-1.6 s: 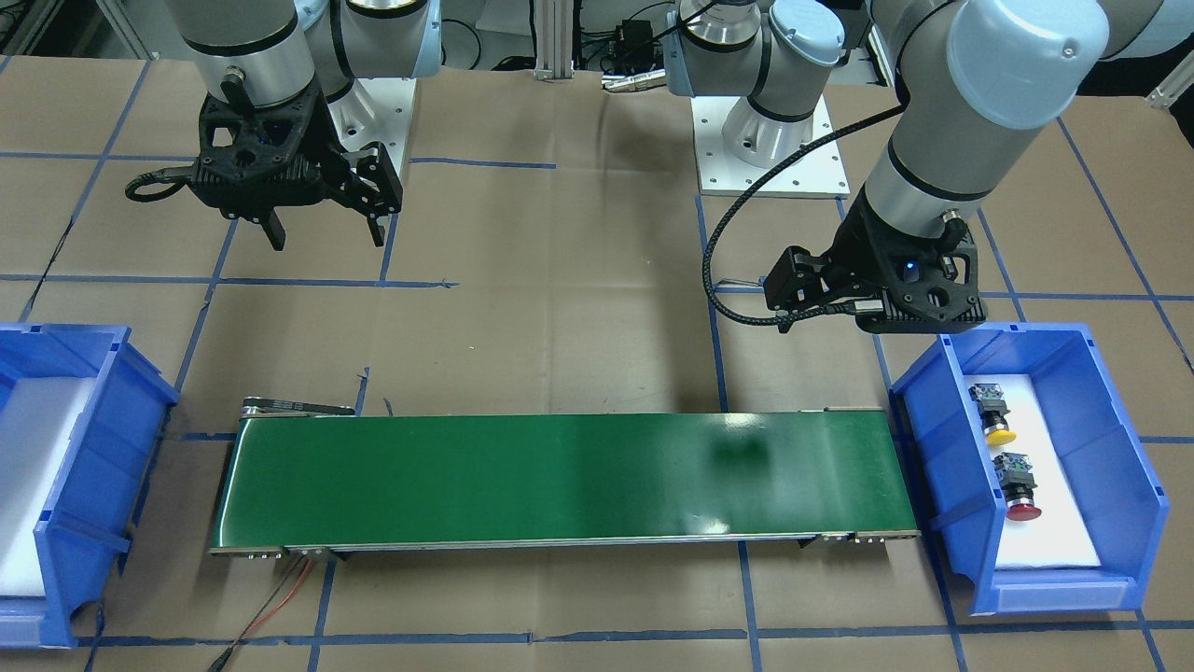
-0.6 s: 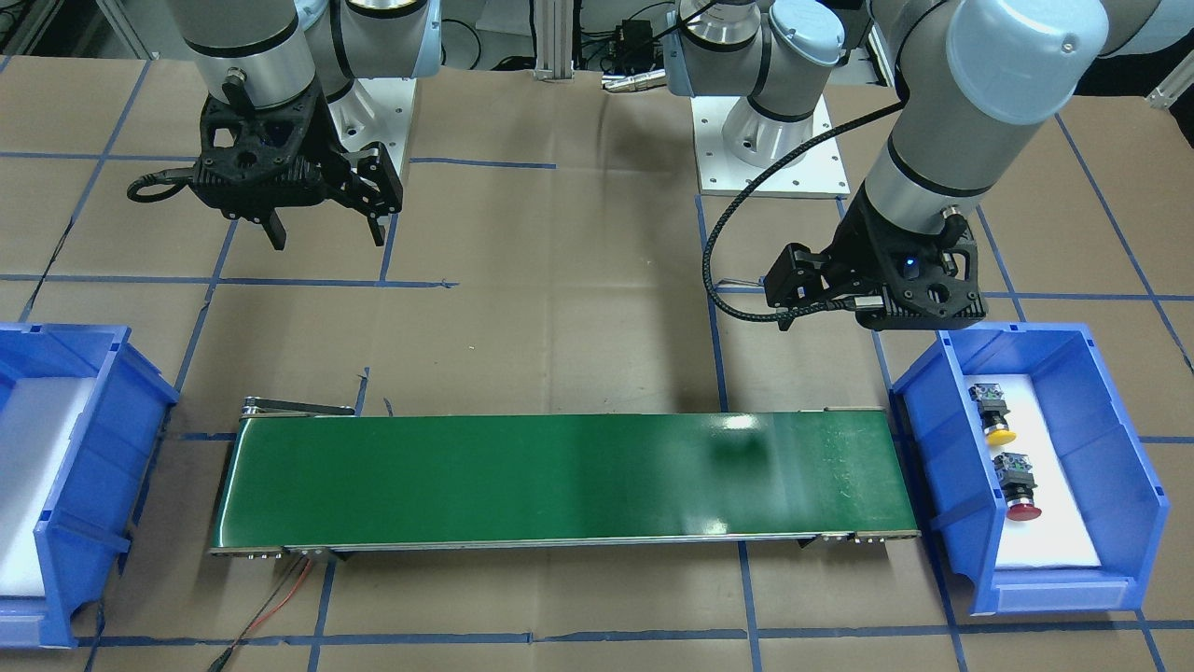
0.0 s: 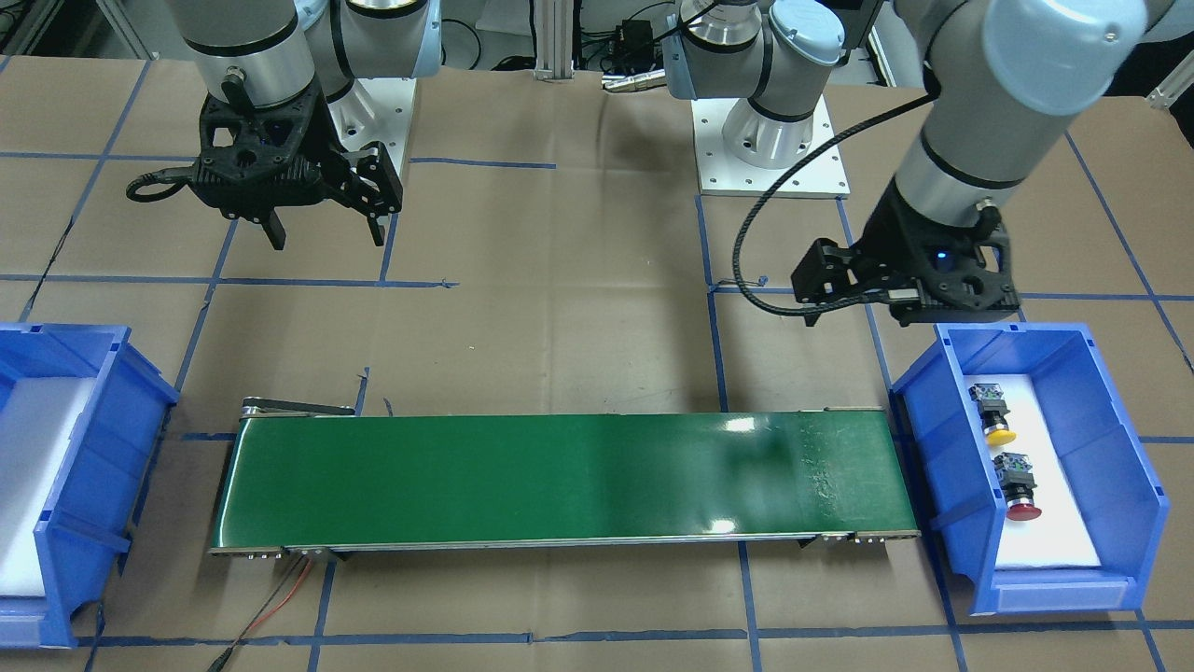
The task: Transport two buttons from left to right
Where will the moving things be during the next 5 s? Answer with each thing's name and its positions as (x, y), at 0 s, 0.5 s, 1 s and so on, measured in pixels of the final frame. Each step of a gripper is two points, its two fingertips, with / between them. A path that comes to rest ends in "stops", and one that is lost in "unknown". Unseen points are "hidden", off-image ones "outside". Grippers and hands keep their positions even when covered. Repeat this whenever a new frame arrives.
yellow push button: (993, 413) (993, 413) (993, 413) (993, 413) (993, 413) (993, 413) (996, 413) (998, 413) (1005, 410) (1024, 399) (1044, 389)
robot's left gripper: (894, 321)/(810, 321) (1024, 327)/(942, 326) (1111, 328)/(1038, 329) (1108, 363)/(1038, 363) (1068, 391)/(1001, 391) (1028, 407)/(967, 407) (1011, 409)/(951, 408) (1006, 416)/(963, 415) (1030, 423)/(1001, 423) (1081, 401)/(1049, 401) (1090, 379)/(1058, 381)

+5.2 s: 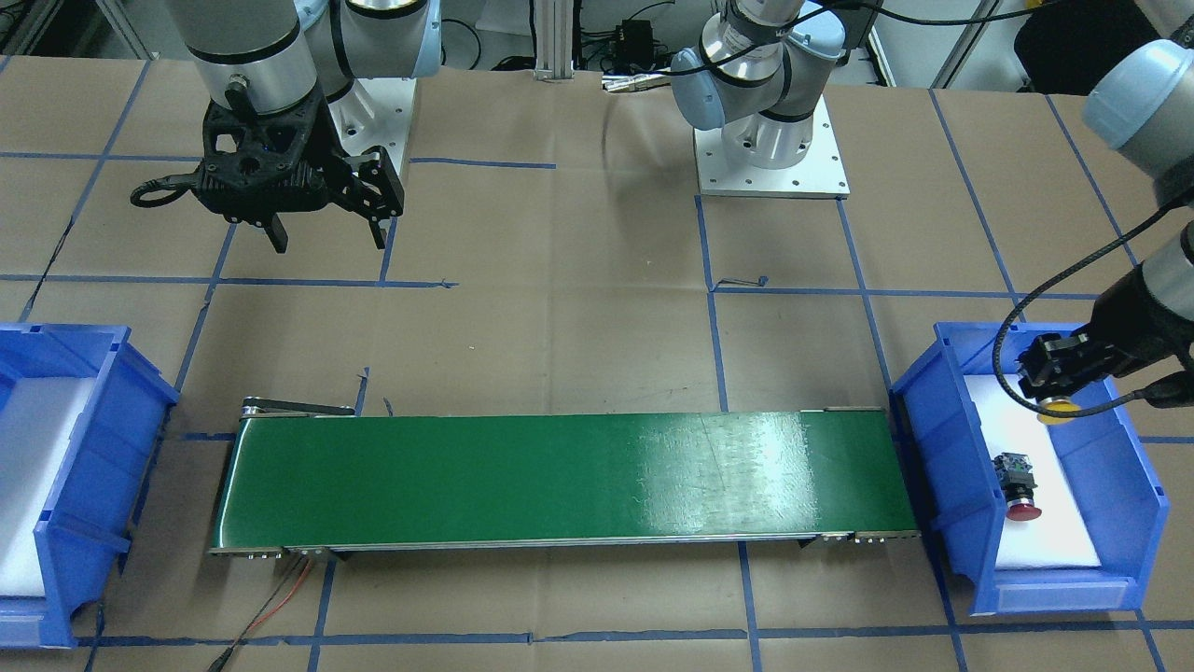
yellow push button: (1052, 385) (929, 414) (855, 443) (783, 472) (773, 475) (763, 477) (753, 480) (736, 480) (718, 480) (702, 480) (686, 480)
robot's left gripper: (1057, 389)/(1025, 392) (929, 409)/(897, 416) (828, 429)/(796, 435) (801, 472)/(770, 476) (810, 475)/(770, 480) (856, 453)/(781, 464) (905, 418)/(825, 429) (1021, 421)/(944, 430) (1082, 426)/(1009, 431) (1091, 440)/(1018, 440) (1080, 459)/(1011, 457)
robot's right gripper: (379, 244)/(289, 247) (379, 244)/(290, 247) (379, 244)/(290, 246) (379, 243)/(290, 246) (380, 243)/(291, 246) (380, 243)/(291, 246) (380, 243)/(290, 245) (380, 243)/(291, 246) (382, 255)/(294, 258) (382, 292)/(293, 295) (379, 328)/(287, 332)

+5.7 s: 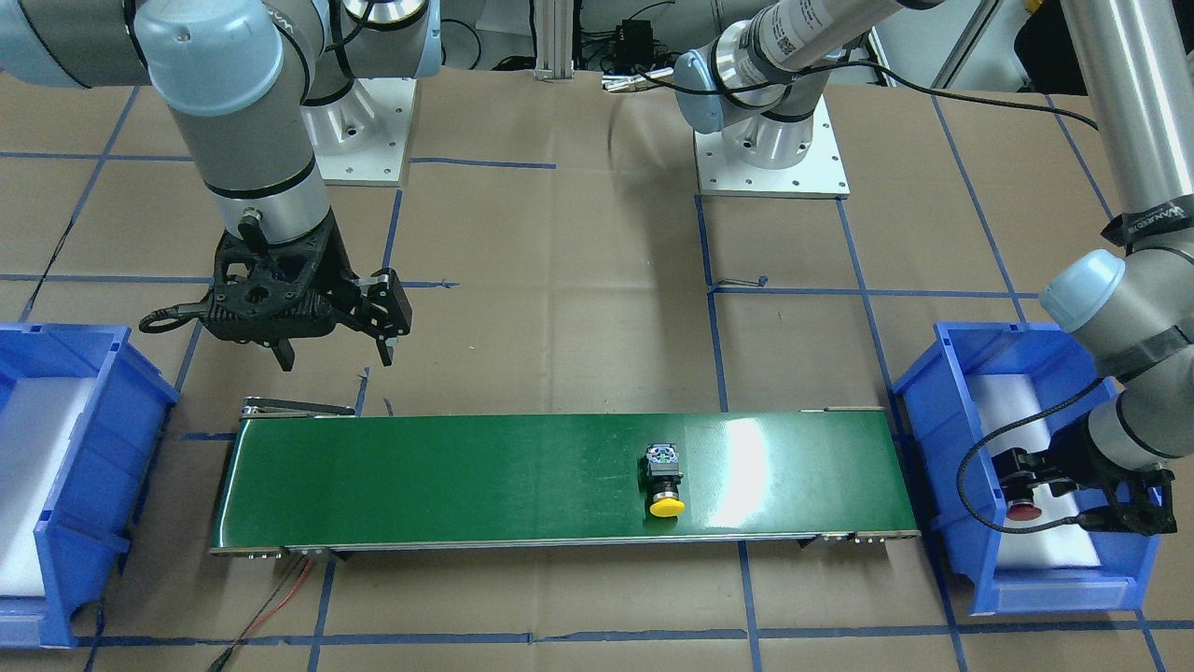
yellow push button: (664, 480) (646, 481) (628, 482) (611, 482) (593, 482) (576, 482) (557, 482) (538, 483) (520, 483) (501, 483) (483, 483)
red push button: (1017, 485) (1023, 485) (1029, 485) (1056, 461) (1075, 436) (1080, 412) (1013, 426) (941, 443) (869, 460) (848, 469) (829, 478)
robot's left gripper: (1050, 489)/(985, 487) (1046, 495)/(996, 494) (1038, 496)/(1014, 495) (1061, 486)/(1036, 486) (1095, 441)/(1067, 440) (1091, 428)/(1062, 427) (1024, 433)/(994, 432) (926, 444)/(897, 443) (881, 467)/(854, 467) (856, 482)/(830, 482) (854, 483)/(825, 483)
robot's right gripper: (384, 359)/(295, 363) (388, 380)/(301, 384) (389, 385)/(302, 389) (388, 385)/(301, 389) (388, 388)/(301, 391) (389, 390)/(301, 393) (390, 393)/(304, 395) (394, 416)/(310, 419) stops

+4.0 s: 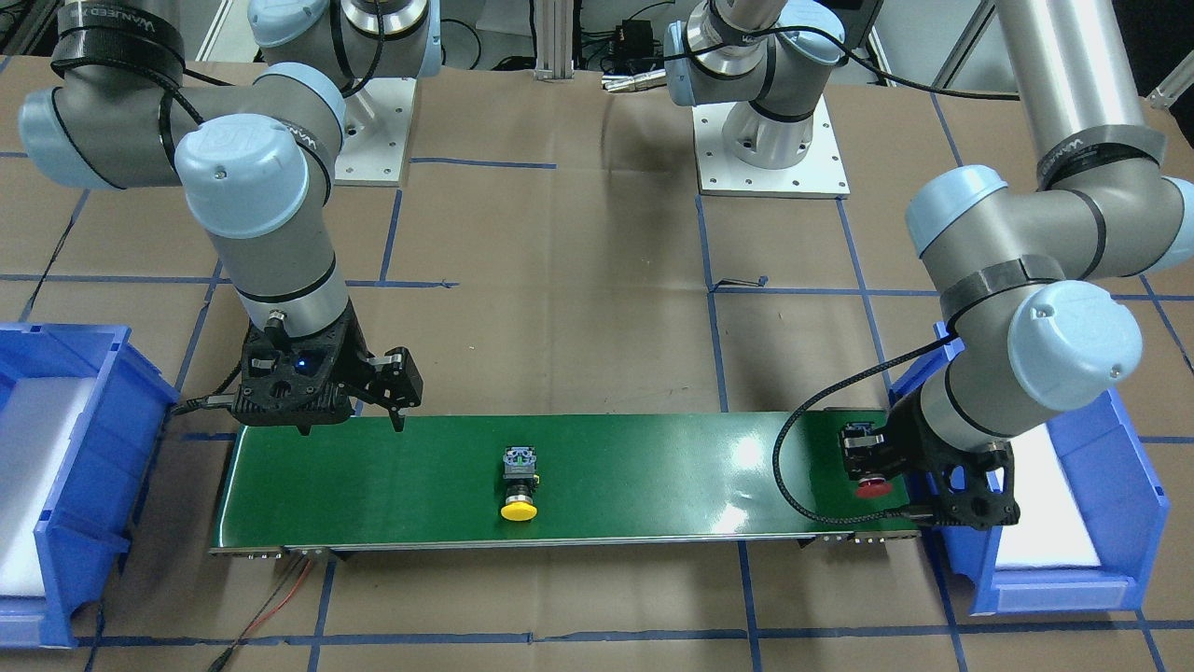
yellow push button: (519, 483) (501, 483) (483, 483) (464, 484) (444, 485) (425, 486) (406, 487) (387, 487) (368, 488) (317, 480) (208, 454)
red push button: (866, 461) (847, 470) (828, 478) (810, 482) (792, 482) (774, 482) (756, 482) (739, 483) (721, 483) (703, 484) (687, 485)
robot's left gripper: (880, 469)/(853, 469) (855, 482)/(829, 482) (857, 483)/(824, 483) (907, 470)/(829, 470) (928, 399)/(844, 397) (900, 321)/(811, 317) (871, 290)/(784, 287) stops
robot's right gripper: (396, 423)/(311, 425) (393, 422)/(309, 424) (395, 422)/(310, 424) (396, 422)/(312, 424) (397, 424)/(314, 426) (400, 429)/(318, 432) (403, 435)/(322, 438) (408, 452)/(330, 455) (411, 469)/(335, 471) (391, 473)/(346, 474) (329, 454)/(291, 453)

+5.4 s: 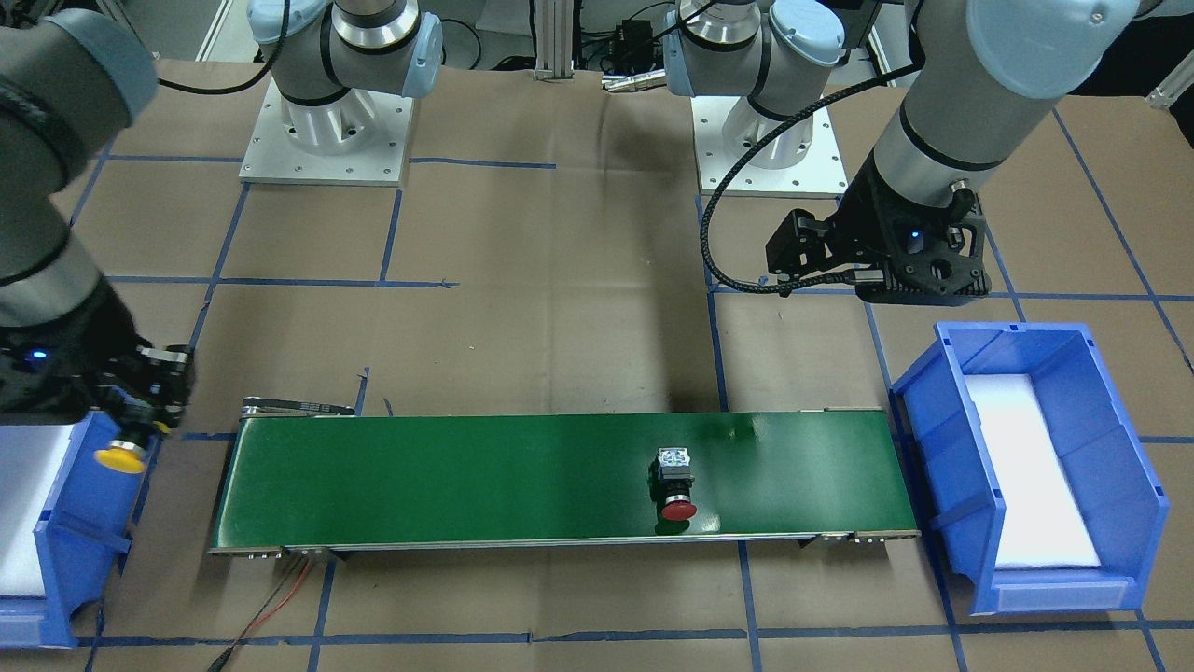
yellow push button: (129, 435) (69, 425) (9, 415) (22, 420) (42, 425) (58, 429) stops
red push button: (675, 485) (657, 485) (640, 485) (621, 485) (602, 485) (583, 486) (565, 487) (548, 487) (532, 487) (514, 488) (497, 489)
robot's right gripper: (169, 418)/(126, 418) outside (22, 405)/outside (80, 407)/(45, 412) (90, 414)/(54, 419) (80, 405)/outside (33, 364)/outside (38, 337)/outside (92, 360)/outside (288, 369)/(194, 361) (348, 369)/(255, 362)

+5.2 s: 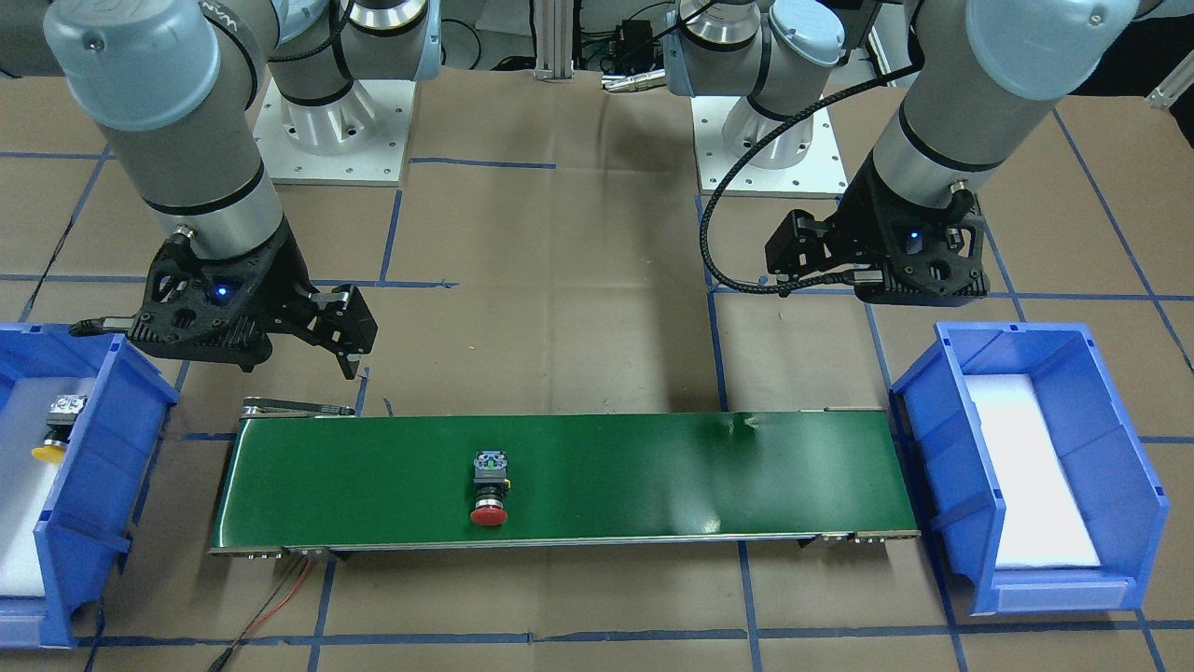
red push button: (489, 489) (472, 489) (455, 489) (438, 489) (420, 490) (402, 490) (385, 491) (368, 491) (350, 490) (203, 485) (24, 480)
robot's right gripper: (349, 370)/(258, 363) (355, 389)/(265, 382) (362, 416)/(274, 409) (371, 436)/(286, 430) (386, 450)/(304, 445) (391, 470)/(311, 465) (395, 481)/(318, 476) (399, 487)/(325, 482) (377, 485)/(341, 483) (279, 473)/(239, 471) (24, 465)/outside

